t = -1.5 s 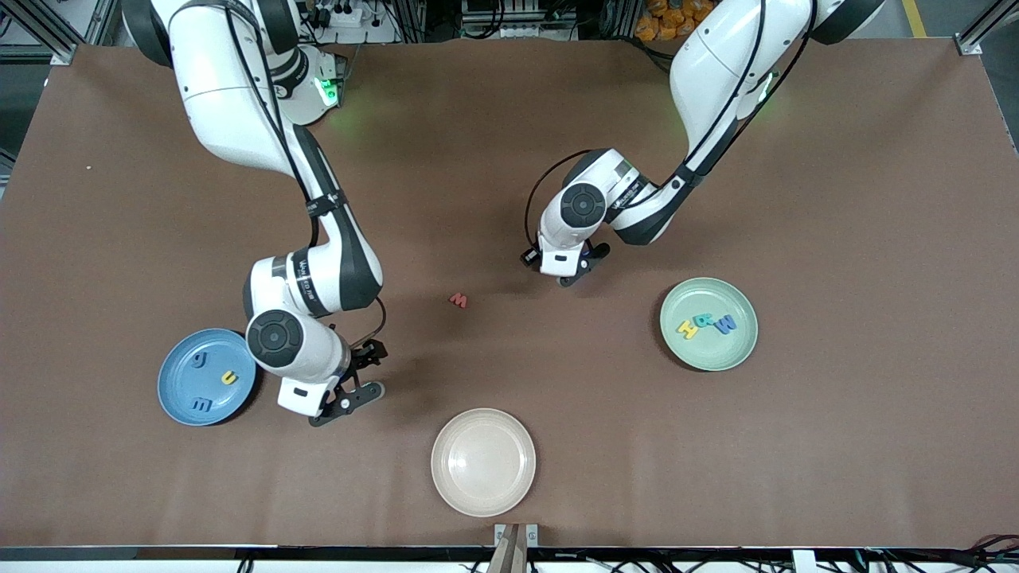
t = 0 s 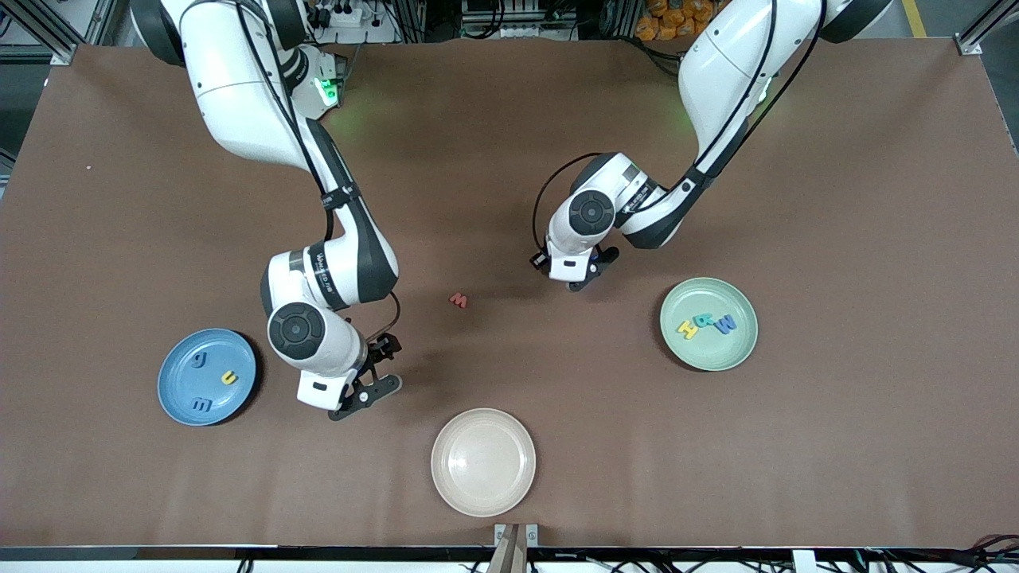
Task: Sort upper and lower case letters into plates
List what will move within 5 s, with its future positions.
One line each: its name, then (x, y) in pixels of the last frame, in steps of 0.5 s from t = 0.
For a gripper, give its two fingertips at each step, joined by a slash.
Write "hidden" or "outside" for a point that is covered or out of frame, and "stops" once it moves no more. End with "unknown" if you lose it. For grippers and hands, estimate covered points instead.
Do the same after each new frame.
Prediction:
robot's left gripper: (542, 259)/(558, 245) (541, 259)/(557, 245) (539, 256)/(554, 243) (541, 254)/(552, 245) (540, 255)/(551, 246) (558, 271)/(569, 261) (651, 301)/(665, 294) (682, 302)/(696, 296) (681, 308)/(718, 298) (770, 318)/(823, 319) (859, 266)/(933, 262)
robot's right gripper: (347, 378)/(388, 356) (349, 377)/(390, 355) (349, 377)/(390, 355) (350, 377)/(390, 355) (360, 374)/(399, 351) (407, 358)/(441, 329) (449, 330)/(473, 297) (448, 321)/(469, 287) (446, 319)/(466, 285) (445, 322)/(465, 288) (452, 317)/(462, 300)

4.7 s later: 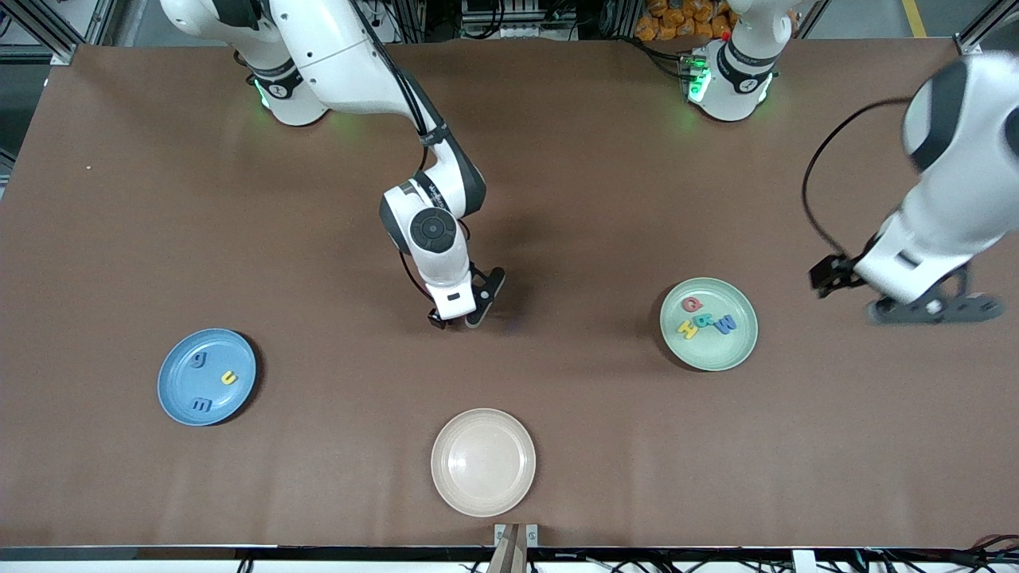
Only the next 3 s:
robot's left gripper: (819, 295)/(883, 293) (852, 268)/(923, 265) (901, 260)/(976, 254) (928, 245)/(1005, 235) (892, 238)/(961, 231) (851, 228)/(919, 228) (845, 229)/(912, 229)
robot's right gripper: (447, 321)/(464, 291) (454, 314)/(460, 304) (422, 322)/(430, 312) (239, 372)/(252, 366) (186, 371)/(209, 367) (175, 366)/(221, 359) (119, 315)/(169, 309)

